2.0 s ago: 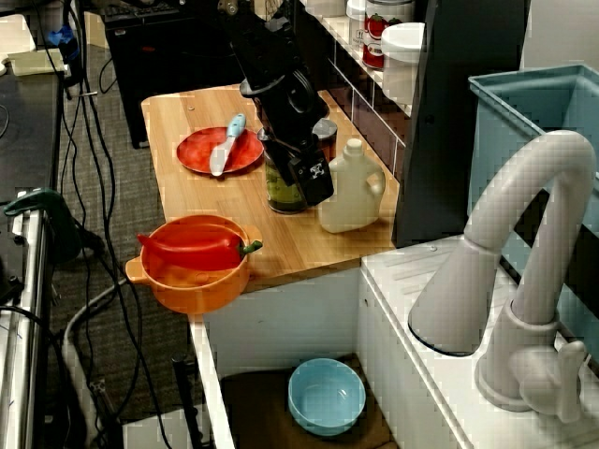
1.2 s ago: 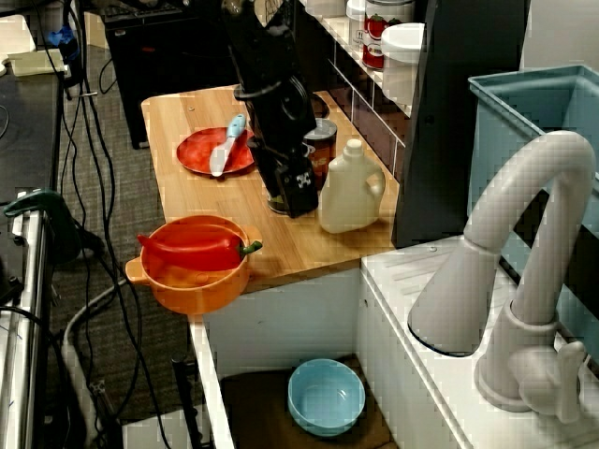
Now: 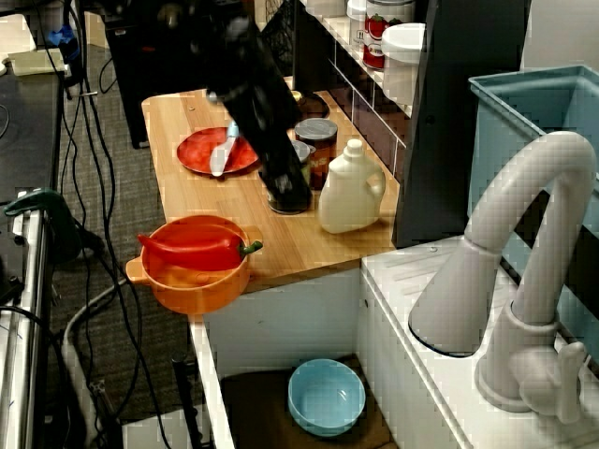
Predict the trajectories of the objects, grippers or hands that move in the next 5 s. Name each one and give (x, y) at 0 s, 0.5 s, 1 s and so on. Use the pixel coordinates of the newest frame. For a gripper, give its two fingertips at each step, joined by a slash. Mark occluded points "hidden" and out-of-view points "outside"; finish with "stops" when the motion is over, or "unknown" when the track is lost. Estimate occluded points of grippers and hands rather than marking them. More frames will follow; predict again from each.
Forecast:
green-labelled can: (287, 177) (287, 177) (287, 178) (285, 182) (281, 185) (279, 185) stops
black robot gripper: (298, 206)/(278, 185) (294, 162)/(276, 145) (308, 167)/(290, 150) (332, 191)/(312, 171) (333, 189)/(314, 169) (327, 187)/(308, 167) (317, 180)/(299, 160) (333, 179)/(314, 159) (338, 191)/(318, 171) (344, 200)/(321, 179) (349, 207)/(327, 186)

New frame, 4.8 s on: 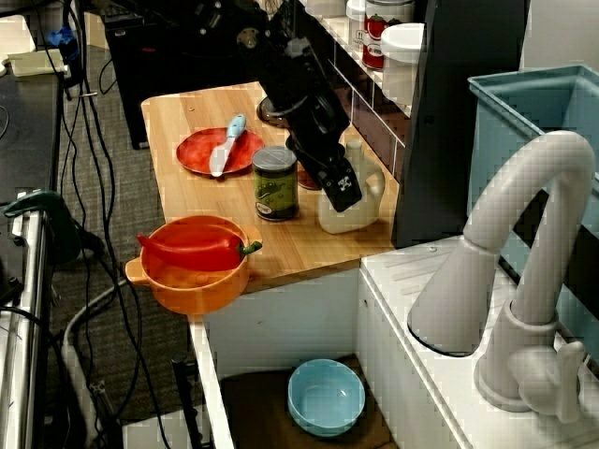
cream plastic milk jug: (351, 192) (350, 190) (336, 166) (323, 147) (321, 120) (327, 123) (333, 150) (335, 188) (340, 287) (356, 392) (359, 431)
light blue bowl: (327, 397) (327, 397) (327, 397) (327, 397) (327, 397) (327, 397) (327, 397) (327, 397) (327, 397) (331, 404) (333, 408)
black robot gripper: (350, 206)/(326, 183) (347, 208)/(330, 189) (329, 183)/(315, 166) (315, 161)/(303, 146) (312, 132)/(300, 118) (314, 134)/(304, 120) (317, 162)/(309, 145) (317, 201)/(311, 182) (329, 221)/(319, 196) (332, 233)/(320, 206) (317, 220)/(308, 192)

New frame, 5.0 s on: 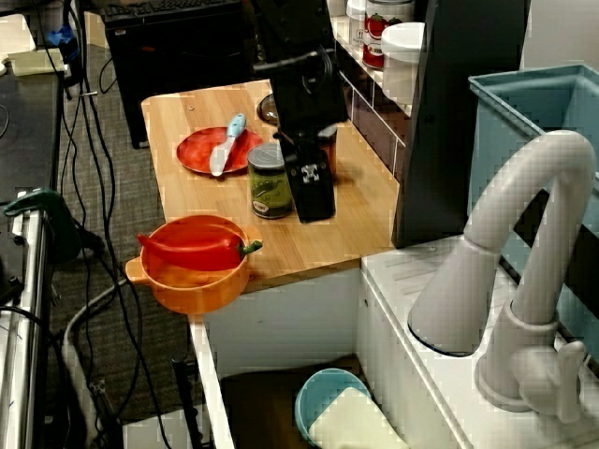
black robot gripper: (317, 220)/(308, 192) (297, 159)/(286, 141) (277, 128)/(266, 114) (263, 112)/(248, 101) (254, 104)/(238, 94) (242, 110)/(225, 99) (229, 131)/(212, 117) (224, 161)/(210, 145) (235, 173)/(228, 166) (241, 163)/(235, 158) (241, 177)/(235, 172)

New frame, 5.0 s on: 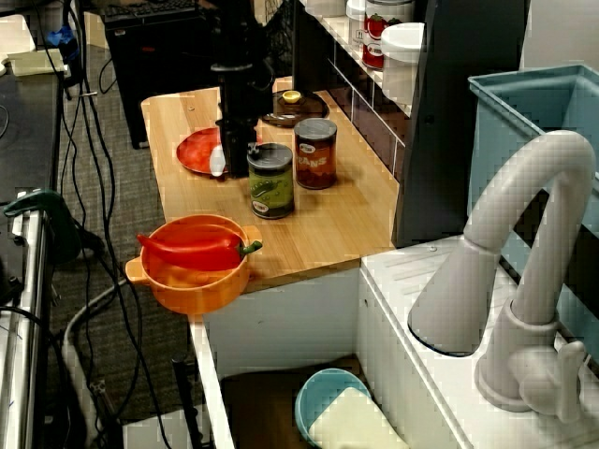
green-labelled can: (271, 181) (292, 186) (308, 188) (324, 190) (339, 191) (345, 192) stops
black robot gripper: (241, 177)/(235, 172) (257, 197)/(251, 192) (272, 206)/(265, 202) (286, 216)/(279, 211) (301, 220)/(294, 216) (305, 218)/(294, 213) (292, 188)/(275, 183) (279, 157)/(258, 150) (276, 140)/(258, 130) (273, 124)/(257, 111) (281, 122)/(265, 109)

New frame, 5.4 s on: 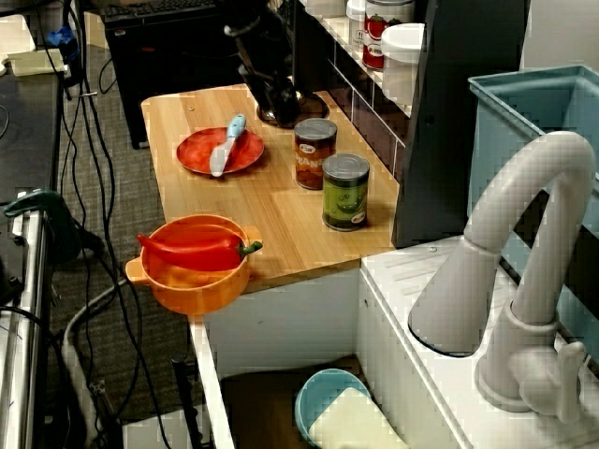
black robot gripper: (289, 123)/(272, 110) (310, 138)/(292, 127) (305, 142)/(285, 133) (293, 139)/(275, 130) (277, 132)/(262, 125) (267, 132)/(254, 125) (272, 150)/(267, 137) (244, 155)/(243, 139) (217, 152)/(223, 137) (205, 171)/(213, 153) (193, 190)/(205, 170)

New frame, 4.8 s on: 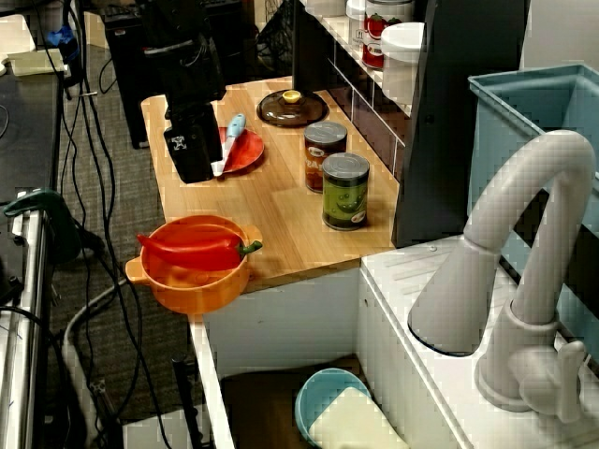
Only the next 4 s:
orange pot: (195, 264) (195, 264) (195, 264) (195, 264) (195, 265) (202, 256) (209, 228) (213, 198) (216, 180)
red chili pepper: (199, 252) (199, 252) (199, 252) (199, 252) (199, 252) (208, 243) (215, 214) (219, 182) (221, 163)
black robot gripper: (197, 181)/(208, 163) (195, 201)/(207, 180) (198, 217)/(209, 193) (199, 227)/(210, 202) (204, 236)/(214, 215) (212, 230)/(216, 218) (216, 202)/(219, 193) (220, 171)/(222, 163) (222, 152)/(224, 145)

